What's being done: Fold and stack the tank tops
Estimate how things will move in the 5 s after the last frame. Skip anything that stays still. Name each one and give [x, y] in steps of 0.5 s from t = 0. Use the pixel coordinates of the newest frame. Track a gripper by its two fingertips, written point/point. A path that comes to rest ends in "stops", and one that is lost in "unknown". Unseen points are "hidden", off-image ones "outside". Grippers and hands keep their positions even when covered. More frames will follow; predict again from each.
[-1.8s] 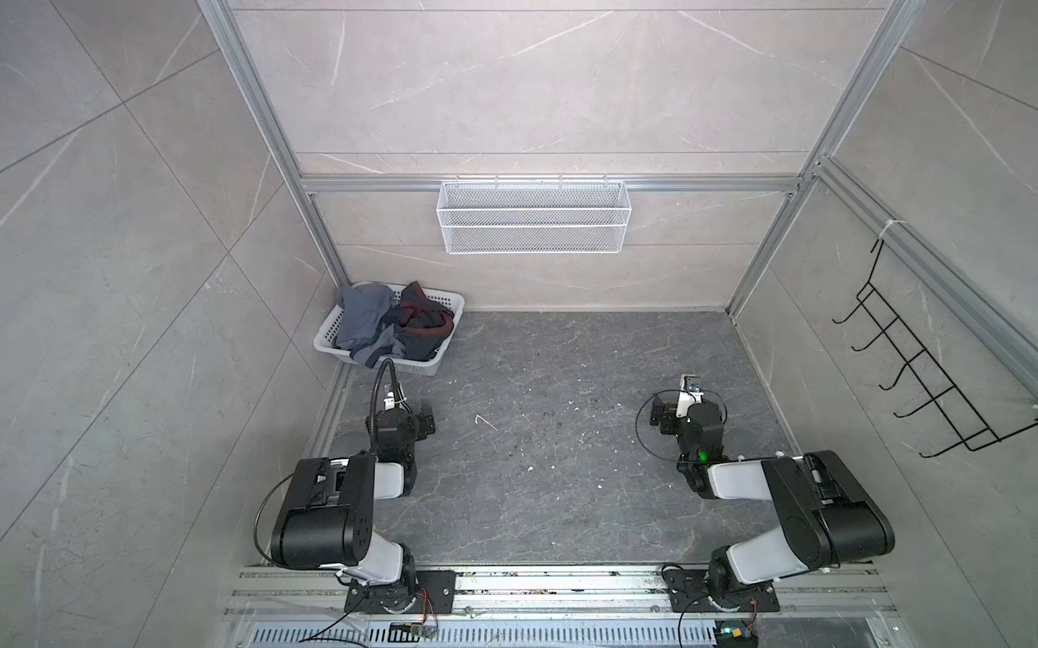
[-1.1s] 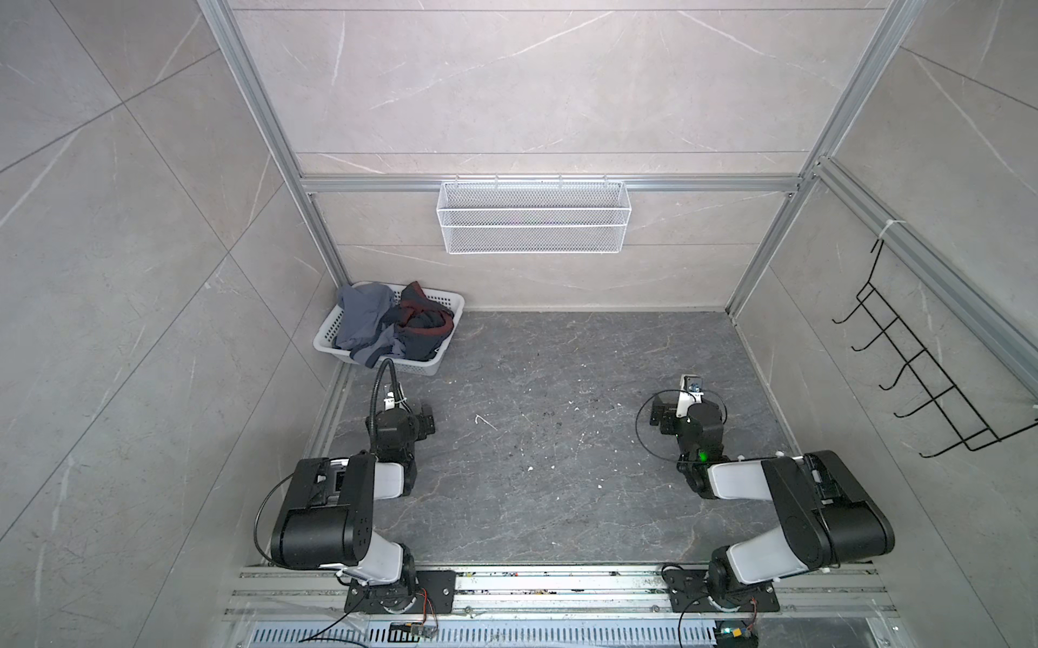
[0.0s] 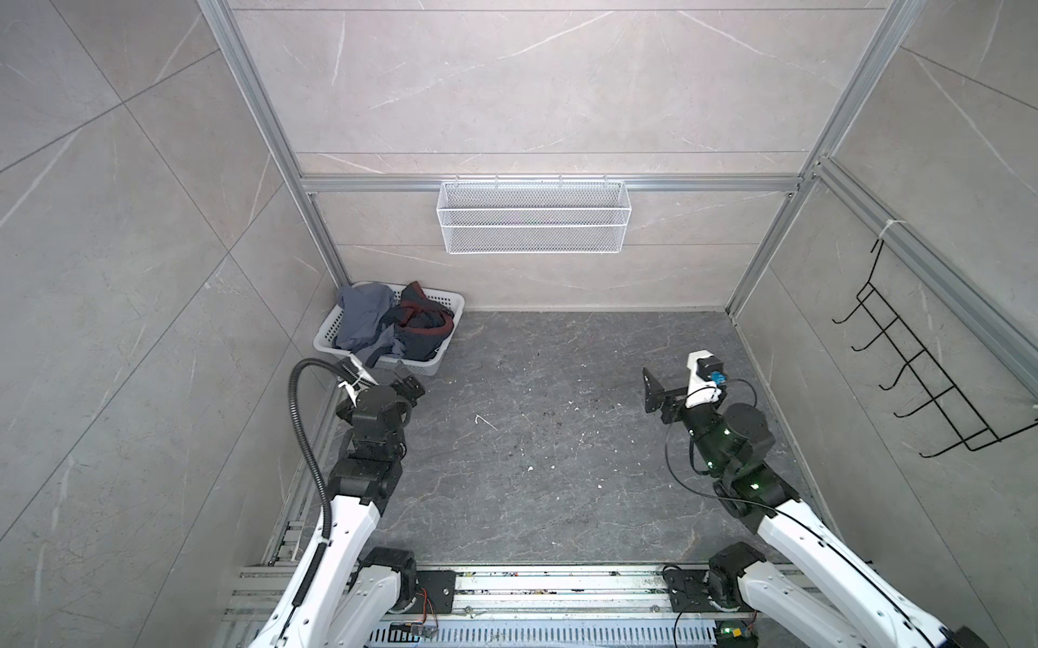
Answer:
blue-grey tank top: [368, 322] [368, 322] [368, 322] [368, 322] [367, 322] [367, 322] [373, 321] [382, 325] [384, 335] [382, 346] [386, 351]
robot's left gripper: [364, 390]/[401, 364] [390, 390]/[425, 365] [351, 363]/[379, 340] [369, 346]/[392, 331] [415, 332]/[434, 323] [428, 337]/[431, 336] [426, 309]/[426, 309] [402, 235]/[402, 235] [372, 247]/[372, 247] [397, 293]/[398, 293] [408, 307]/[420, 300]
robot's right gripper: [644, 370]/[688, 361] [704, 391]/[744, 412] [679, 410]/[719, 426] [668, 421]/[709, 435] [664, 426]/[705, 441] stops

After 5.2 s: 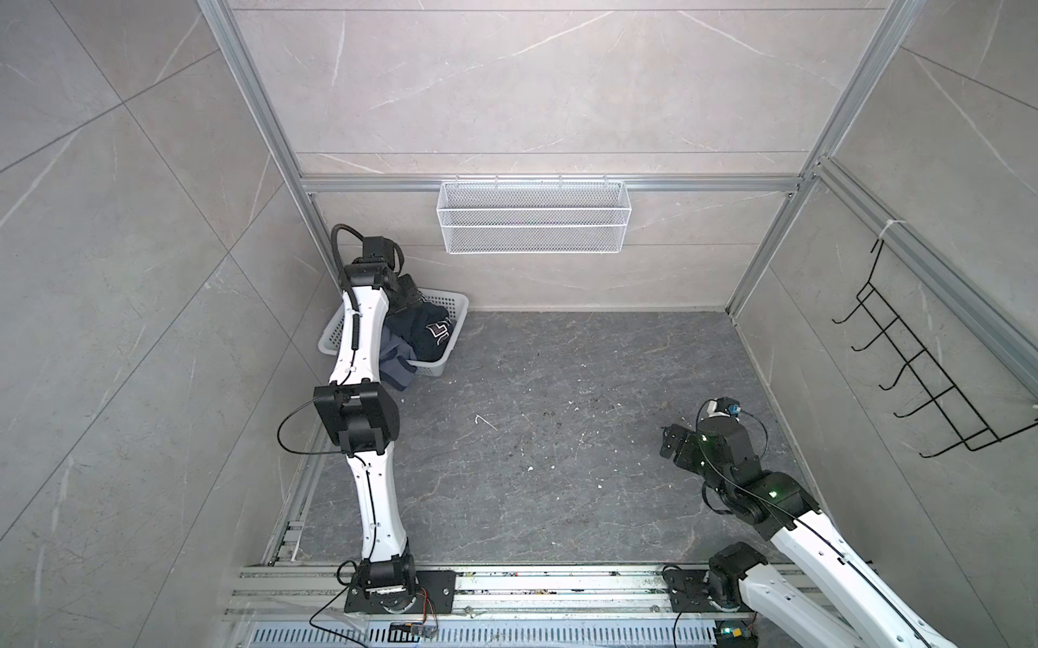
navy tank top with red trim: [420, 327] [420, 329] [419, 307] [416, 295] [423, 290] [418, 296] [386, 227] [422, 292] [500, 246] [577, 386] [583, 396]
blue-grey tank top: [386, 352] [381, 349] [386, 333] [383, 332] [393, 330] [399, 342] [365, 303] [399, 350] [477, 324] [525, 421] [526, 422]
robot's left gripper: [401, 309]/[416, 301] [406, 312]/[409, 311] [387, 244]/[388, 244] [383, 255]/[383, 255] [389, 249]/[389, 249] [379, 250]/[379, 250] [336, 152]/[336, 152] [410, 231]/[410, 231] [453, 170]/[453, 170] [572, 315]/[572, 315] [617, 349]/[618, 349]
robot's right gripper: [665, 431]/[706, 447] [665, 431]/[706, 447] [665, 432]/[705, 447] [666, 432]/[706, 447] [666, 434]/[706, 450] [666, 435]/[706, 451] [655, 434]/[693, 449] [652, 434]/[689, 446] [648, 427]/[684, 437] [643, 415]/[677, 421] [609, 394]/[639, 391]

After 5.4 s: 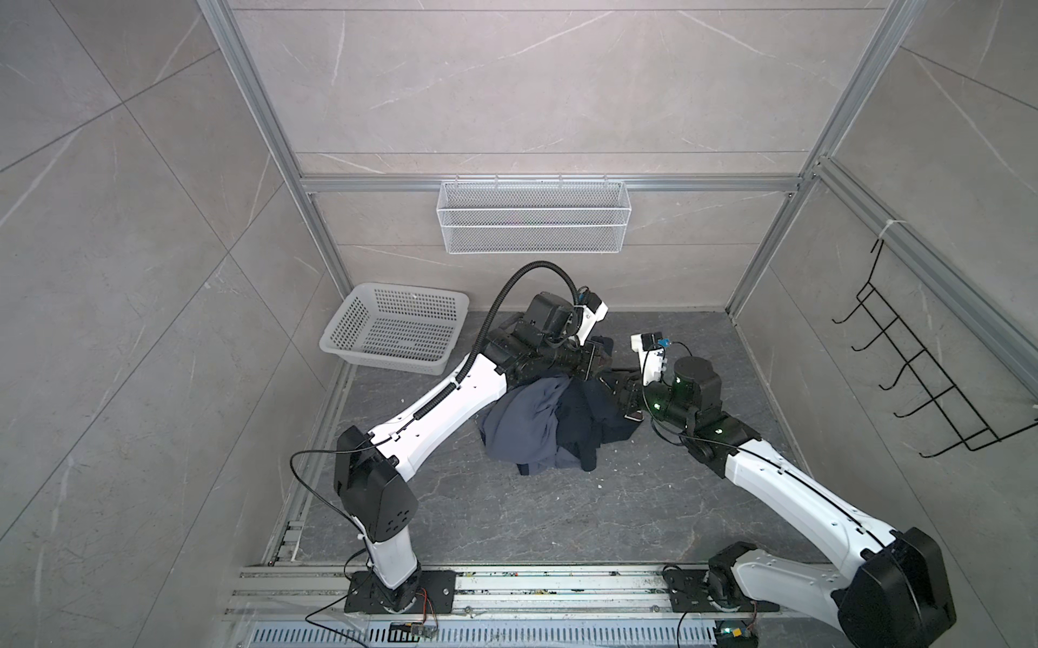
navy tank top with red trim: [587, 405] [602, 397] [607, 402] [608, 403] [631, 421] [634, 423] [623, 426] [577, 434] [586, 440] [587, 435] [566, 409]
blue-grey tank top: [527, 423] [529, 426] [532, 426] [514, 394] [418, 313] [414, 337] [419, 349] stops
robot's left gripper: [612, 365]/[612, 366] [538, 366]/[574, 372] [529, 411]/[553, 413] [478, 343]/[478, 343] [385, 237]/[385, 237] [364, 283]/[374, 276] [394, 290]/[430, 273] [487, 409]/[522, 405] [530, 448]/[558, 448] [548, 435]/[548, 435] [497, 391]/[497, 391]
robot's right gripper: [596, 375]/[607, 372] [630, 370]/[631, 370] [639, 377]/[640, 377] [663, 385]/[664, 385] [671, 391]/[672, 391] [676, 399]/[677, 399] [650, 399]/[651, 399] [594, 393]/[595, 393] [623, 421]/[624, 421] [650, 429]/[651, 429] [640, 399]/[645, 399]

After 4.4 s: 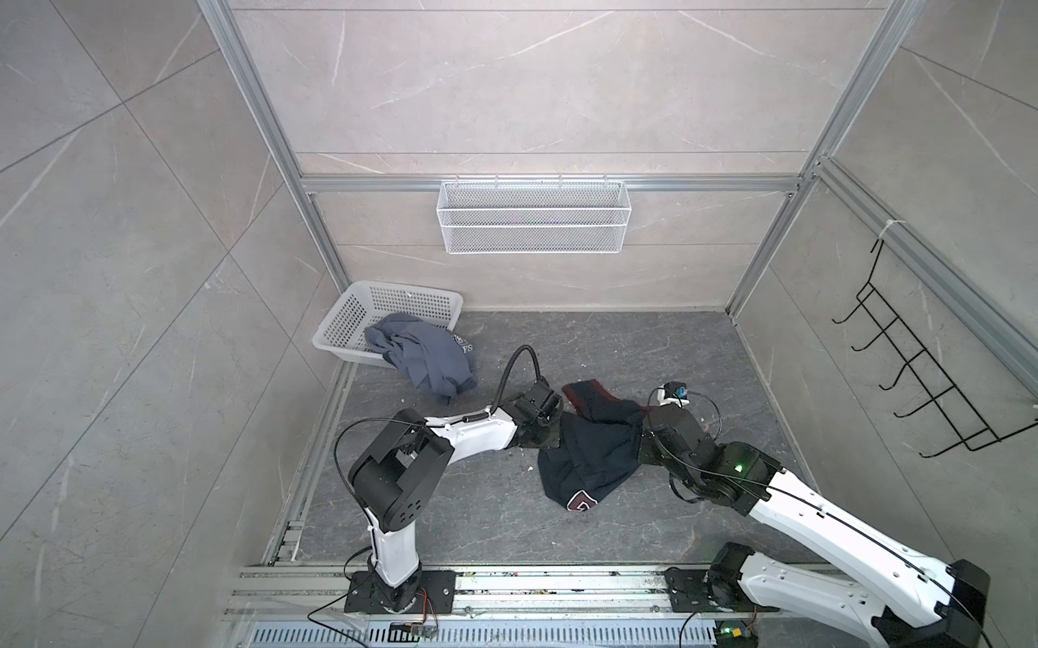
navy tank top with red trim: [592, 444] [566, 400] [566, 442] stops
robot's left gripper: [552, 439]/[552, 438] [500, 375]/[500, 375] [459, 469]/[484, 462] [483, 456]/[498, 450] [491, 448]/[504, 443] [491, 441]/[506, 435] [490, 440]/[504, 436] [491, 426]/[505, 422] [496, 423]/[496, 423] [477, 426]/[477, 426] [471, 435]/[471, 435]
robot's right gripper: [645, 431]/[646, 431] [648, 389]/[649, 389] [628, 451]/[656, 453] [629, 440]/[660, 443] [626, 440]/[656, 443] [626, 440]/[656, 442] [627, 442]/[657, 444] [628, 444]/[658, 446] [628, 444]/[658, 446] [619, 427]/[643, 431] [615, 440]/[628, 443]

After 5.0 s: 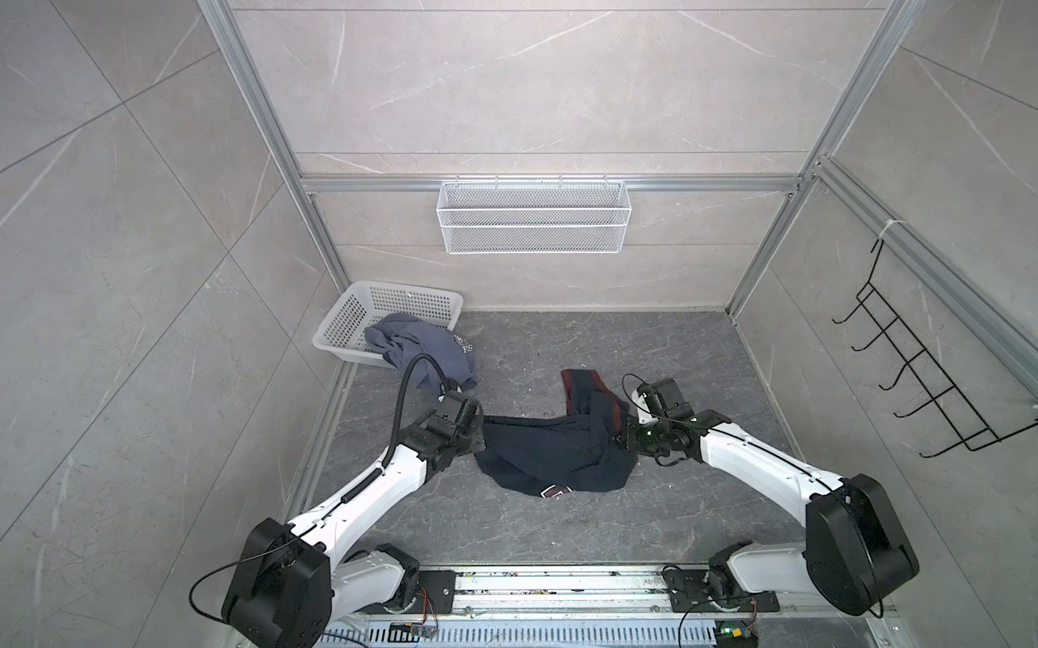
navy tank top with red trim: [564, 441] [564, 441] [573, 409] [581, 389] [583, 423] [578, 347] [567, 366] [561, 407] stops
robot's left gripper: [471, 435]/[471, 435] [470, 437]/[470, 437] [467, 430]/[467, 430] [437, 321]/[437, 321] [466, 366]/[466, 366] [448, 225]/[448, 225] [454, 380]/[454, 380] [428, 451]/[453, 433] [481, 431]/[506, 420] [479, 448]/[505, 437] [472, 448]/[497, 436]
robot's right gripper: [615, 440]/[628, 443] [614, 447]/[629, 450] [626, 442]/[627, 442] [736, 330]/[737, 330] [678, 369]/[679, 369] [700, 243]/[702, 243] [654, 381]/[655, 381] [657, 438]/[685, 447] [685, 424]/[702, 439] [671, 420]/[679, 430] [691, 402]/[692, 402]

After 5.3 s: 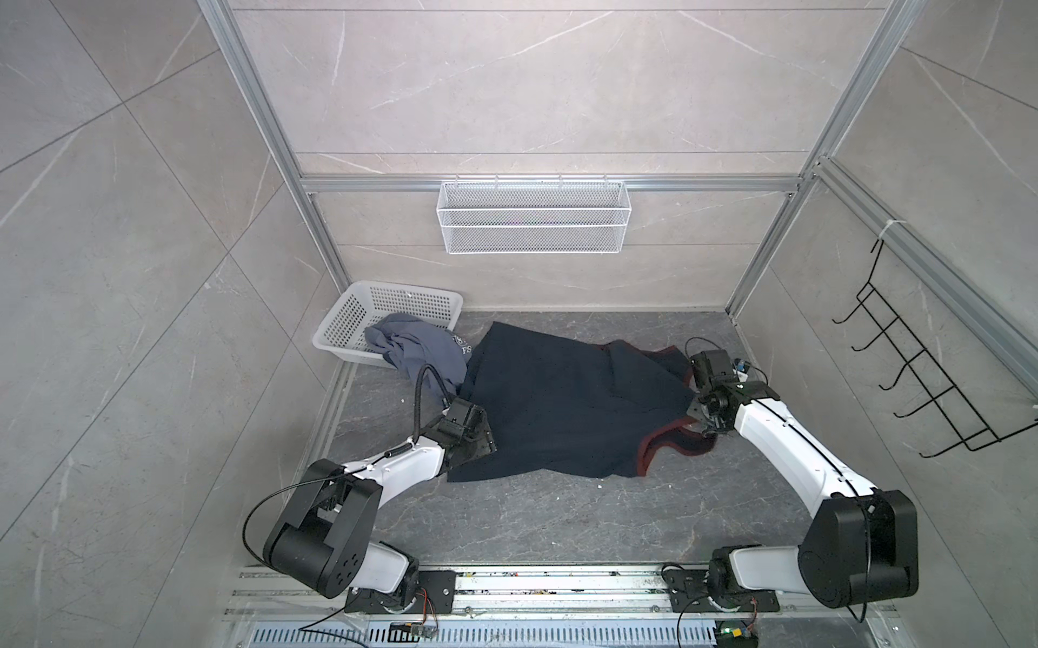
robot's left gripper: [464, 453]/[490, 441] [458, 458]/[484, 446] [470, 447]/[493, 437] [461, 458]/[483, 448] [448, 467]/[471, 455] [445, 473]/[464, 463] [454, 479]/[462, 475] [457, 475]/[462, 472] [460, 474]/[461, 473] [460, 469]/[460, 469] [456, 465]/[456, 465]
robot's right gripper: [710, 412]/[723, 418] [729, 431]/[751, 452] [706, 439]/[718, 457] [711, 449]/[714, 453] [741, 446]/[743, 449] [692, 424]/[713, 442] [642, 485]/[660, 495] [644, 479]/[659, 485] [641, 476]/[648, 479] [651, 476]/[652, 476] [658, 470]/[659, 471]

